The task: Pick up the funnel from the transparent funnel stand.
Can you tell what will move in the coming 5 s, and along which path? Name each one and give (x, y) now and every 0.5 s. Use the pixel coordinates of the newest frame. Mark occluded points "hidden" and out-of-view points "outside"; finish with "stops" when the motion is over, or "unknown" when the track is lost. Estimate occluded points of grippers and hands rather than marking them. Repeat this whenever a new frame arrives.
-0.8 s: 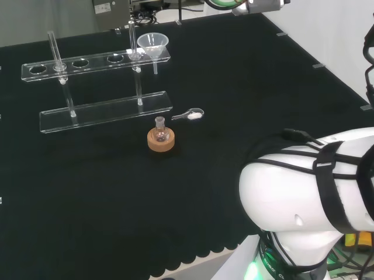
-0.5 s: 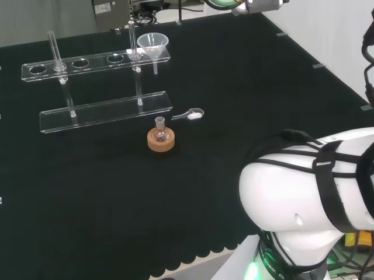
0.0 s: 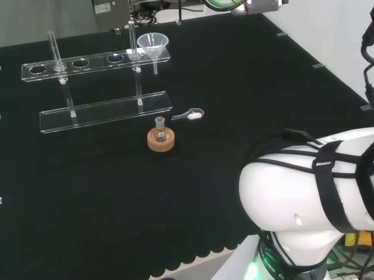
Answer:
robot's hand: outside outside outside outside (151, 12) (147, 23) (147, 32) (145, 38) (145, 42) (147, 43) (149, 45)

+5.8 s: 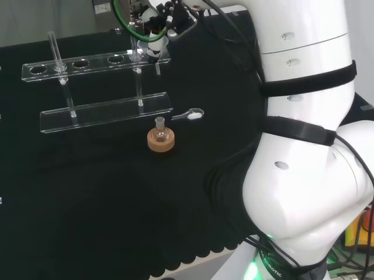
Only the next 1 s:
clear plastic funnel: (154, 49) (155, 39) (156, 29)
robot's hand: (158, 48) (153, 42) (161, 29)

